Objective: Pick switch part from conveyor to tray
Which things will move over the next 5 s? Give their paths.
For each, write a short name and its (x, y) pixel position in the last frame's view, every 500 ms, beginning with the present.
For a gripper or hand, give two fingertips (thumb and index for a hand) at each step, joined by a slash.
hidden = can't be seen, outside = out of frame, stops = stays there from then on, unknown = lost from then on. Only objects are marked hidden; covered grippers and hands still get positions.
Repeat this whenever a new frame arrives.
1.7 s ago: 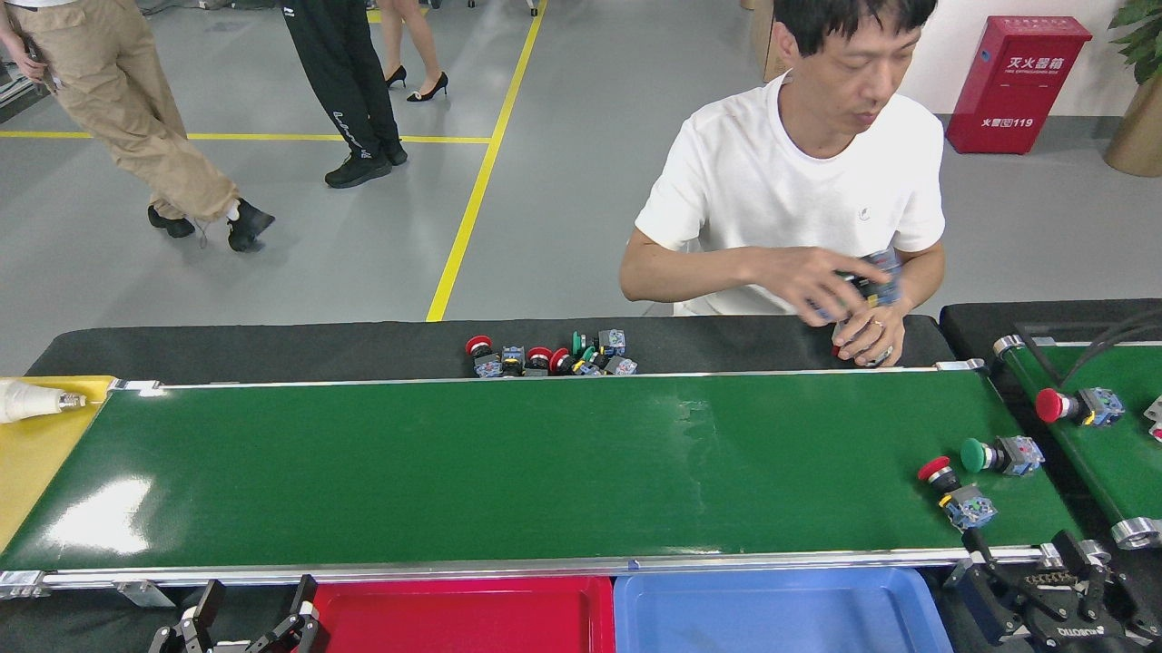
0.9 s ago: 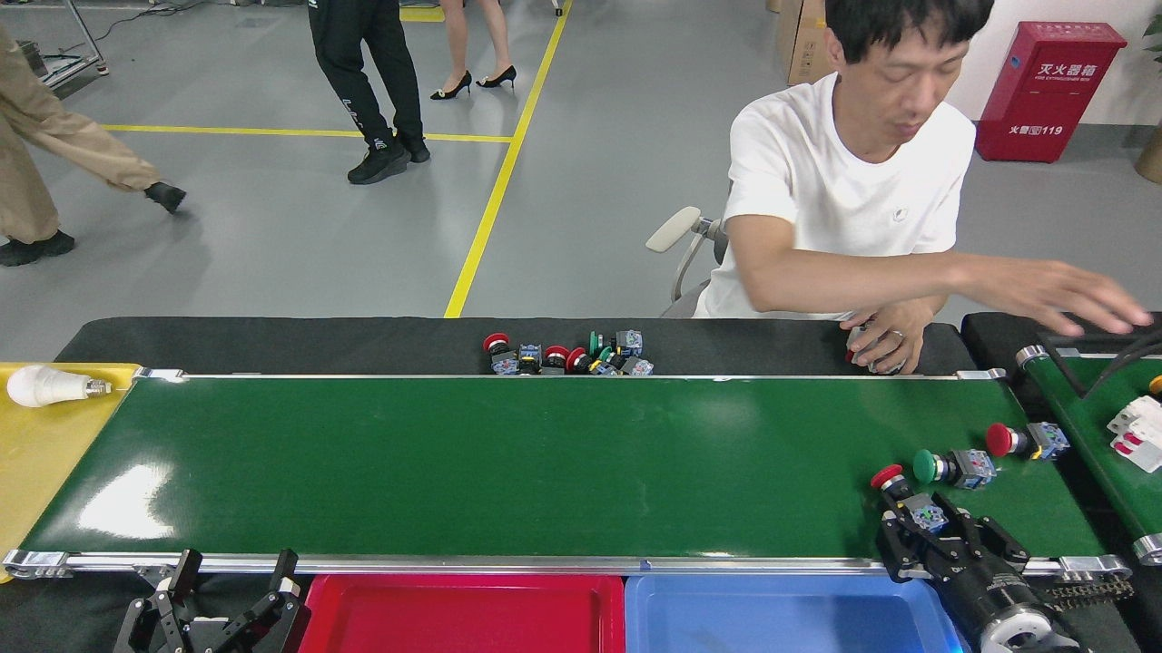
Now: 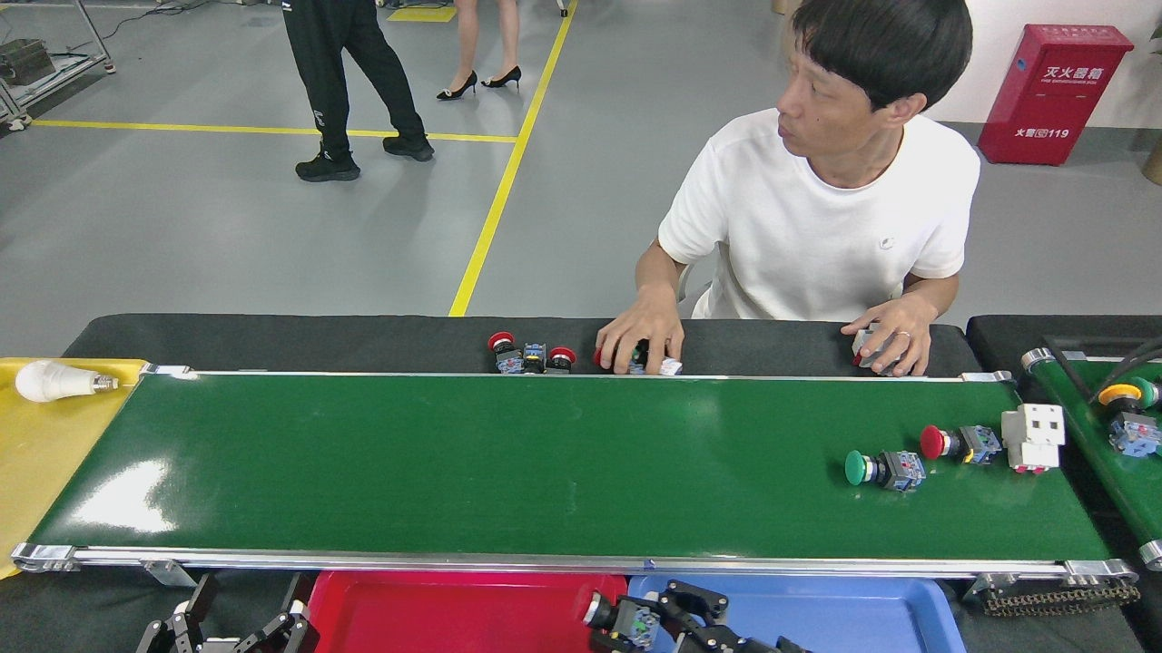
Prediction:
green push-button switch: (886, 470) (850, 471) (807, 471) (766, 470) (733, 469) (688, 467) (642, 465) (601, 462) (557, 459) (508, 455) (421, 603)
red push-button switch: (961, 444) (924, 446) (882, 445) (843, 445) (811, 446) (768, 443) (724, 440) (684, 438) (645, 437) (605, 437) (566, 438)
white circuit breaker: (1033, 437) (980, 439) (937, 438) (897, 438) (863, 440) (819, 432) (779, 411) (747, 402) (725, 401) (705, 401) (744, 537)
yellow push-button switch: (1127, 421) (1110, 435) (1028, 427) (956, 422) (926, 424) (882, 420) (838, 417) (804, 412) (776, 409) (743, 408) (705, 410)
green push-button switch: hidden (1155, 450) (1111, 455) (1069, 463) (1041, 475) (994, 471) (947, 467) (904, 464) (863, 461) (822, 459) (783, 462)
green push-button switch: (1155, 394) (1148, 400) (1125, 410) (1100, 420) (1066, 431) (1018, 433) (972, 430) (930, 427) (892, 425) (851, 423) (816, 426)
white circuit breaker: (873, 343) (923, 305) hidden hidden (1156, 430) (1132, 429) (1107, 429) (1056, 435) (992, 443) (952, 439) (915, 442)
green push-button switch: (637, 354) (740, 359) (783, 324) (813, 296) hidden hidden (1149, 414) (1128, 415) (1093, 424) (1043, 444) (997, 454)
green push-button switch: (654, 363) (731, 363) (773, 331) (804, 305) hidden hidden (1142, 391) (1129, 385) (1119, 393) (1097, 402) (1081, 407)
red push-button switch: (617, 361) (713, 364) (761, 339) (795, 317) hidden hidden hidden hidden hidden (1135, 441) (1096, 447)
red push-button switch: (505, 354) (510, 354) (508, 354) (508, 353) (513, 352) (510, 354) (545, 355) (686, 320) (815, 272) hidden (1153, 421)
red push-button switch: (534, 359) (539, 359) (537, 359) (537, 359) (542, 358) (539, 359) (571, 360) (699, 317) (817, 258) hidden hidden
red push-button switch: (561, 363) (564, 363) (563, 363) (563, 362) (569, 361) (564, 363) (583, 355) (691, 310) (802, 263) hidden hidden
hand on the left: (675, 359)/(652, 372) (744, 349)/(751, 375) (783, 316)/(799, 333) (812, 290)/(833, 299) outside (962, 329)/(989, 324) (594, 327)/(563, 344) (710, 301)/(683, 336) (815, 243)/(817, 296) outside outside
hand on the right: (844, 330)/(859, 354) (909, 280)/(919, 313) (1043, 283)/(1054, 294) (1072, 294)/(1086, 290) (812, 321)/(830, 323) outside outside outside outside outside outside
robot's left gripper: (219, 581)/(303, 580) (232, 580)/(315, 581) (230, 581)/(313, 581) (233, 581)/(316, 582) (237, 581)/(319, 582) (351, 521)/(428, 544) (471, 467)/(535, 502) (532, 455)/(591, 495) (555, 435)/(587, 457) (512, 448)/(516, 450) (394, 610)/(427, 632)
robot's right gripper: (637, 587)/(601, 651) (654, 544)/(609, 607) (947, 497)/(871, 492) (982, 547)/(899, 541) (895, 484)/(818, 480) (868, 458)/(793, 457) (801, 415)/(777, 417) (800, 409)/(737, 418) (747, 407)/(728, 410) (737, 418)/(718, 426) (803, 557)/(787, 573)

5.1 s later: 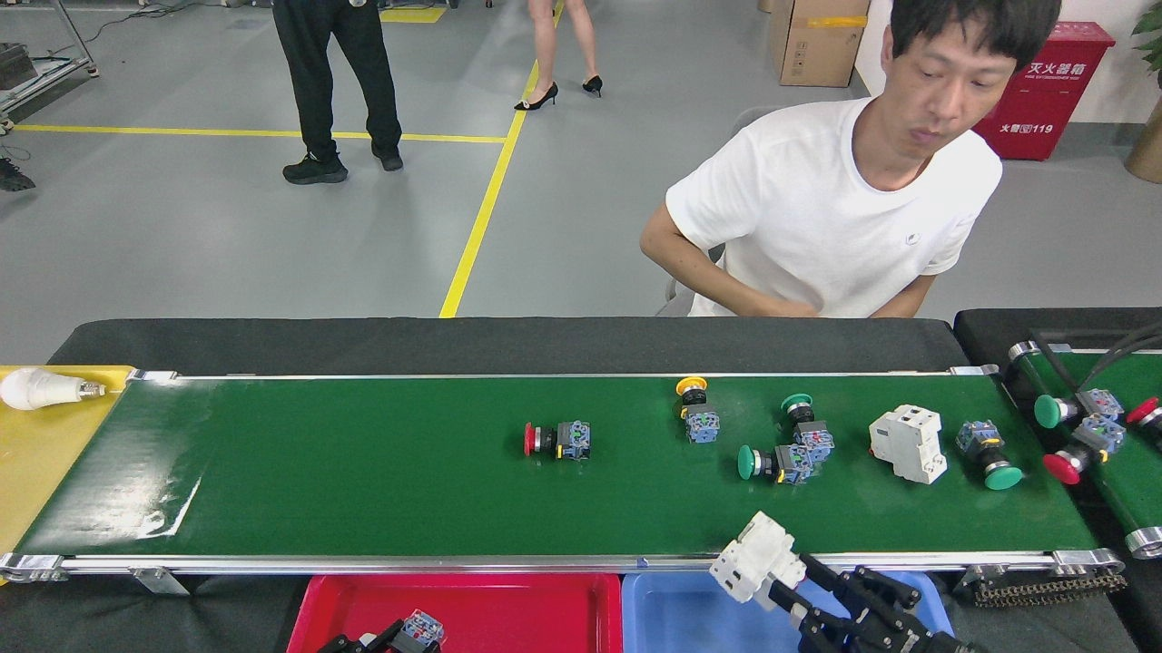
green push-button switch: (414, 640) (442, 643) (457, 644) (454, 644) (453, 643) (458, 641) (470, 637) stops
red push-button switch: (557, 439) (520, 440) (479, 441) (435, 441) (410, 437) (415, 426) (397, 500) (387, 609) (390, 634) stops
white circuit breaker: (757, 559) (749, 619) (748, 650) (751, 649) (749, 649) (753, 650) stops
yellow push-button switch: (697, 410) (662, 410) (622, 410) (579, 410) (540, 410) (509, 409) (491, 405) (458, 403) (419, 404) (379, 404) (343, 404)
green push-button switch: (775, 463) (736, 464) (694, 464) (648, 463) (604, 463) (571, 462) (547, 459) (512, 459) (470, 460) (438, 455) (434, 446)
green push-button switch: (808, 426) (772, 426) (731, 425) (686, 424) (644, 425) (612, 426) (592, 424) (559, 424) (517, 424) (481, 422) (456, 419)
white circuit breaker: (908, 443) (870, 444) (828, 444) (781, 442) (738, 441) (703, 439) (679, 440) (702, 441) (844, 532) hidden hidden
green push-button switch: (990, 455) (952, 455) (910, 454) (863, 453) (820, 452) (788, 452) (767, 456) (734, 457) (689, 459) (645, 457) (603, 455)
green push-button switch: (1078, 408) (1034, 413) (989, 415) (944, 413) (903, 412) (873, 416) (856, 423) (824, 424) (784, 423) (742, 420) (699, 417)
red push-button switch: (1086, 450) (1043, 462) (996, 466) (946, 462) (902, 461) (869, 463) (849, 472) (816, 471) (771, 471) (725, 469) (683, 466)
red push-button switch: (1153, 421) (1129, 429) (1073, 448) (995, 465) (949, 465) (917, 469) (899, 477) (863, 477) (819, 477) (773, 475) (730, 472)
red push-button switch: hidden hidden (1137, 419) (1080, 446) (1008, 481) (968, 490) (948, 500) (912, 501) (864, 498) (817, 496) (772, 493)
red push-button switch: hidden hidden hidden (1122, 411) (1068, 422) (1011, 443) (992, 457) (958, 459) (917, 456) (872, 453) (828, 450)
robot's left gripper: (381, 624)/outside (256, 604)/(334, 621) (204, 601)/(286, 601) (343, 489)/(416, 503) (367, 434)/(434, 445) (431, 421)/(434, 422) (405, 472)/(409, 473) (359, 575)/(433, 612) (230, 578)/(314, 580) (295, 453)/(369, 462) (338, 402)/(404, 415)
robot's right gripper: (799, 566)/(780, 585) (805, 583)/(760, 628) (857, 513)/(806, 542) (979, 527)/(905, 524) (982, 519)/(905, 519) (786, 438)/(718, 452) (680, 431)/(666, 435) (682, 426)/(681, 427) (884, 538)/(874, 545) (907, 535)/(859, 562) (929, 501)/(875, 513)

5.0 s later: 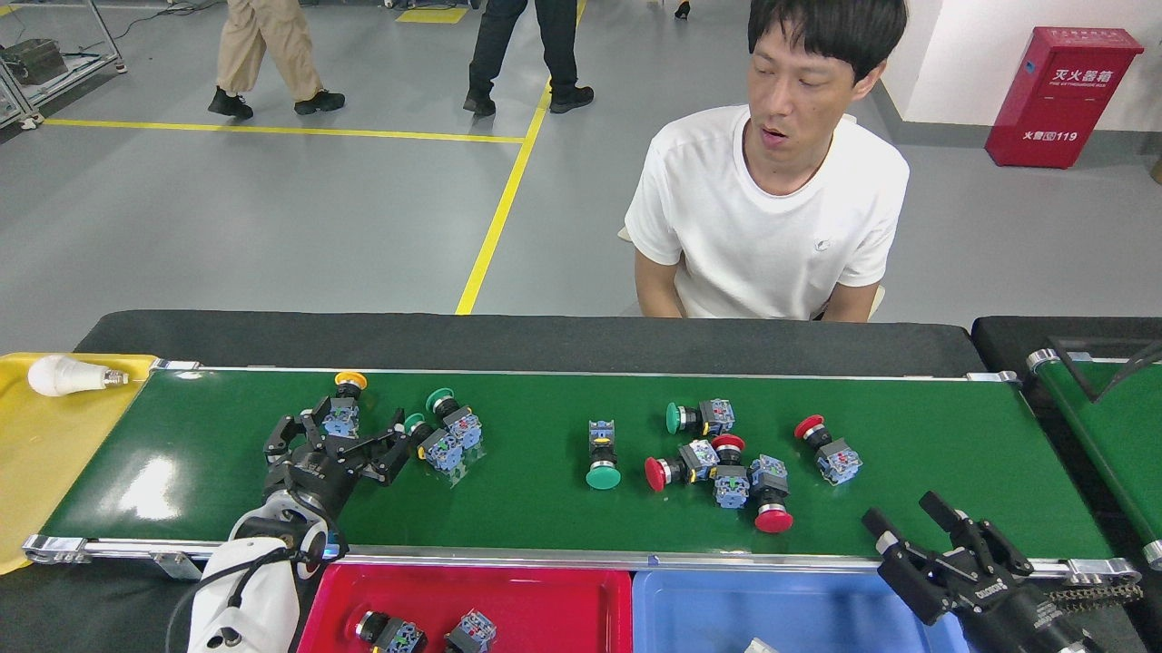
yellow push-button switch: (343, 404) (290, 406) (255, 406) (296, 410) (369, 495) (439, 598) (453, 622) (455, 626) stops
green push-button switch: (434, 446) (393, 434) (353, 435) (337, 425) (323, 417) (291, 415) (250, 414) (213, 412) (176, 413) (128, 419) (82, 439)
green push-button switch: (456, 419) (416, 412) (379, 412) (363, 405) (348, 399) (316, 395) (277, 394) (241, 394) (203, 394) (157, 399) (121, 410)
green push-button switch: (603, 455) (549, 454) (510, 453) (483, 451) (463, 445) (428, 443) (385, 441) (346, 439) (307, 437) (277, 434) (344, 541)
green push-button switch: (699, 417) (647, 415) (611, 415) (585, 415) (568, 413) (534, 412) (493, 409) (455, 407) (416, 406) (370, 408) (339, 405)
red push-button switch: (683, 466) (628, 463) (589, 463) (561, 462) (539, 459) (503, 457) (459, 454) (419, 452) (385, 440) (351, 434) (321, 430)
red push-button switch: (730, 472) (675, 466) (635, 468) (605, 468) (582, 467) (546, 465) (501, 463) (461, 461) (423, 459) (380, 461) (347, 457)
red push-button switch: (772, 493) (711, 488) (666, 488) (635, 490) (612, 488) (573, 487) (529, 485) (487, 483) (445, 481) (399, 482) (363, 481)
red push-button switch: (828, 450) (773, 443) (735, 443) (710, 445) (696, 446) (704, 461) (626, 548) (569, 626) (558, 642) stops
hand on the left: outside outside outside outside (457, 312)/(452, 328) (434, 316)/(414, 338) (430, 320)/(399, 342) (435, 321)/(399, 343) (410, 324)/(389, 346) (183, 334)/(166, 334) (142, 390)/(87, 397)
robot's left gripper: (338, 403)/(404, 415) (298, 391)/(359, 396) (250, 399)/(294, 398) (293, 397)/(296, 397) (359, 464)/(369, 468) (381, 582)/(448, 633) (206, 572)/(285, 577) (252, 502)/(328, 507) (283, 413)/(345, 419) (287, 427)/(290, 427) (302, 505)/(310, 507)
robot's right gripper: (929, 501)/(875, 513) (972, 503)/(898, 494) (942, 515)/(868, 520) (764, 449)/(702, 467) (703, 445)/(696, 447) (699, 453)/(693, 456) (657, 521)/(618, 578) (683, 486)/(638, 529) (971, 442)/(900, 432) (1071, 516)/(988, 496) (1074, 542)/(989, 523)

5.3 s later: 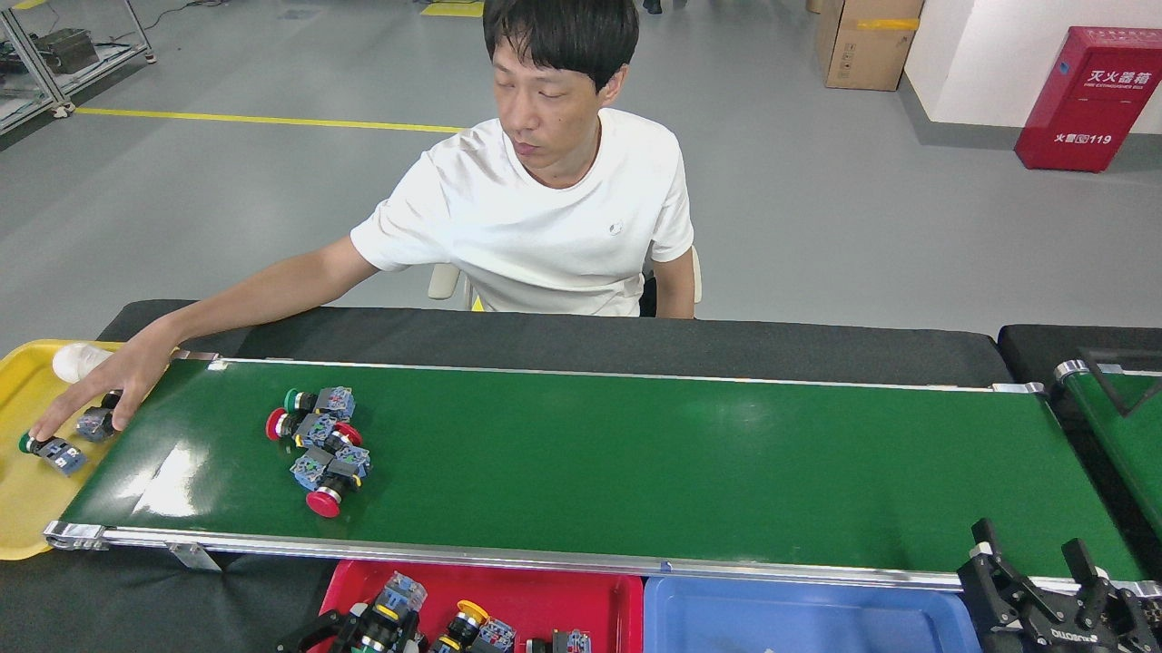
green push-button switch: (53, 452) (48, 441) (97, 351) (304, 275) (576, 363) (585, 365) (589, 365) (591, 365) (641, 362) (690, 357) (674, 352)
green push-button switch: (98, 417) (90, 413) (143, 358) (356, 311) (645, 360) (677, 357) (680, 357) (681, 357) (708, 352) (735, 343) (726, 340)
green push-button switch: (389, 611) (445, 582) (437, 586) (436, 585) (438, 583) (440, 583) (441, 582) (442, 582) (441, 584) (436, 587) (443, 599)
green push-button switch: (320, 403) (280, 403) (236, 404) (204, 400) (178, 391) (142, 388) (202, 359) (419, 346) (648, 356) (760, 358) (757, 358)
red push-button switch: (301, 428) (260, 429) (213, 430) (179, 427) (153, 422) (122, 419) (182, 382) (397, 355) (614, 355) (711, 356) (710, 360)
red push-button switch: (325, 455) (284, 456) (236, 457) (214, 446) (226, 423) (274, 493) (370, 575) (419, 604) (413, 610) stops
red push-button switch: (340, 481) (297, 482) (249, 484) (226, 469) (237, 444) (277, 528) (377, 619) (417, 646) hidden hidden hidden
hand on the left: (118, 426)/(38, 439) (95, 428)/(46, 445) (121, 347)/(104, 371) (324, 269)/(329, 299) (610, 339)/(602, 356) (308, 350)/(272, 374) (214, 365)/(171, 378) (439, 349)/(414, 363) (642, 331)/(631, 355) (630, 386)/(609, 418) (473, 546)/(413, 590)
hand on the right: outside outside outside outside outside outside outside outside outside (705, 308)/(725, 328) (710, 368)/(734, 395)
robot's left gripper: (379, 592)/(431, 628) (231, 579)/(312, 594) (164, 559)/(249, 559) (177, 455)/(254, 453) (237, 430)/(242, 431) (264, 498)/(273, 500) (413, 611)/(433, 632) (367, 603)/outside (251, 587)/(327, 614) (218, 574)/(297, 575) (265, 558)/(343, 559)
robot's right gripper: (1075, 546)/(990, 527) (1141, 589)/(1047, 585) (1139, 589)/(1046, 583) (1141, 593)/(1051, 587) (1114, 592)/(1024, 594) (1134, 561)/(1040, 555) (1135, 570)/(1039, 562) (1137, 577)/(1040, 569) (1135, 579)/(1038, 570) (1131, 586)/(1035, 574) (1124, 593)/(1029, 582)

